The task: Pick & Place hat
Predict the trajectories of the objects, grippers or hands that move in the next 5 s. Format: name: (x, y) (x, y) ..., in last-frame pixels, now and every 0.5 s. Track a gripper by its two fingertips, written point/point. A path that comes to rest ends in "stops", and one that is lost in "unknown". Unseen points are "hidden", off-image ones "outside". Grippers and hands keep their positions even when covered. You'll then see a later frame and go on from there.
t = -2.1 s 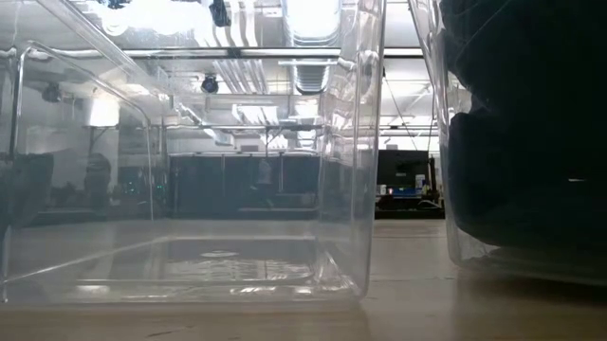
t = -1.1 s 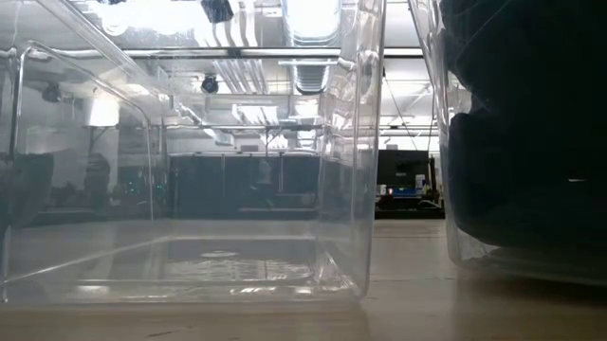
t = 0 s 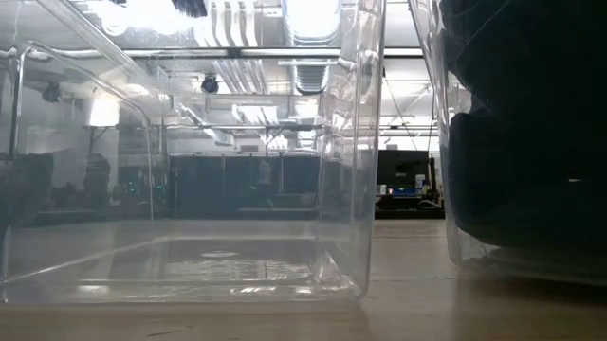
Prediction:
dark fabric hat: hidden hidden hidden hidden hidden hidden (245, 3) (250, 6) (256, 9) hidden hidden
black robot gripper: (193, 15)/(332, 0) (193, 30)/(340, 16) (198, 37)/(340, 27) (200, 41)/(339, 33) (189, 29)/(336, 20) (171, 22)/(338, 0) (162, 35)/(343, 4) (163, 32)/(345, 12) (163, 29)/(345, 15) outside outside

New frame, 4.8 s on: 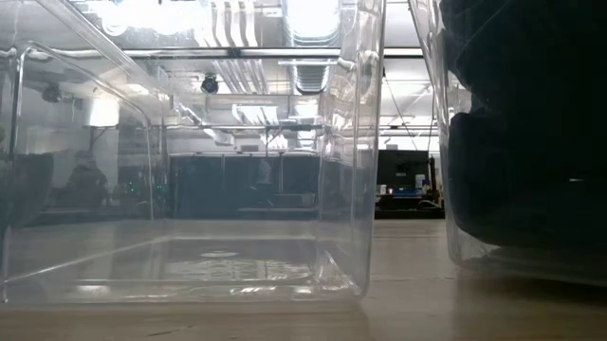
dark fabric hat: hidden hidden (229, 49) (232, 106) (236, 163) (237, 186) stops
black robot gripper: outside outside outside outside (81, 52)/(121, 44) (81, 77)/(122, 68) (81, 120)/(122, 108) (81, 162)/(123, 148) (77, 170)/(119, 156) (68, 189)/(115, 171) (63, 190)/(106, 175)

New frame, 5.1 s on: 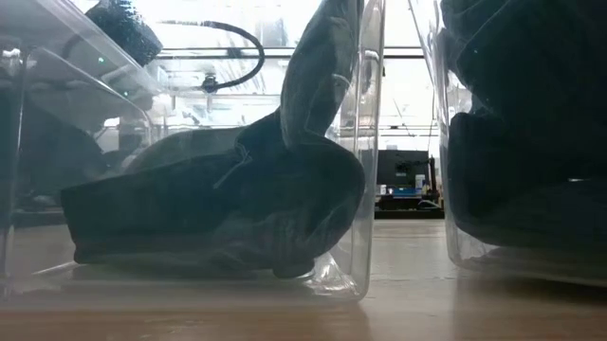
black robot gripper: (62, 189)/(104, 175) (47, 185)/(90, 175) (57, 204)/(100, 189) (62, 194)/(109, 180) (65, 190)/(113, 176) (62, 191)/(110, 178) (62, 175)/(112, 165) (62, 153)/(105, 139) (58, 73)/(108, 77) (138, 135)/(178, 128) (190, 75)/(259, 68)

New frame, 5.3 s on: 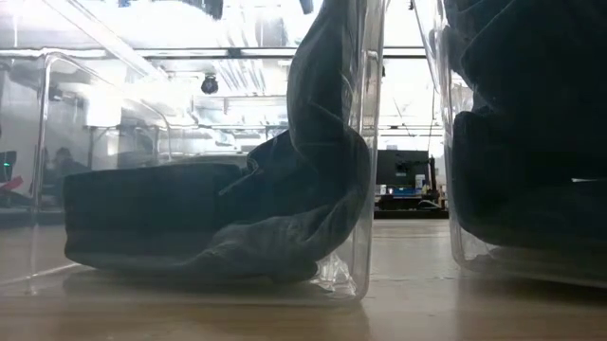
dark fabric hat: (239, 196) (239, 196) (239, 196) (239, 196) (239, 196) (239, 196) (238, 198) (234, 204) (230, 207) stops
dark fabric hat: hidden hidden hidden hidden hidden hidden hidden (218, 95) (228, 115) (232, 119) (236, 124)
black robot gripper: (214, 17)/(308, 12) (266, 42)/(359, 20) (285, 37)/(371, 12) (289, 20)/(365, 2) outside outside (301, 31)/(347, 25) (267, 88)/(315, 87) (266, 99)/(313, 95) outside outside

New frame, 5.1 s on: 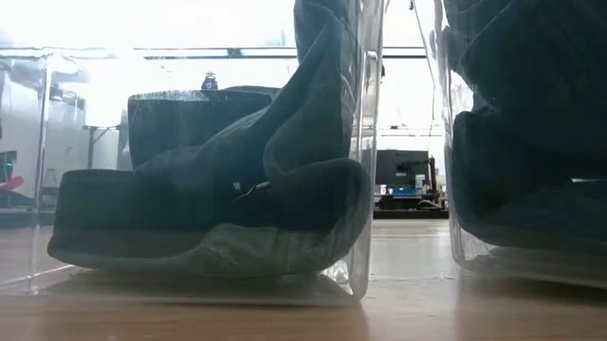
black robot gripper: outside outside outside (77, 28)/(109, 32) (82, 72)/(113, 67) (85, 98)/(110, 93) (87, 113)/(114, 113) (95, 131)/(123, 148) (95, 131)/(122, 155) stops

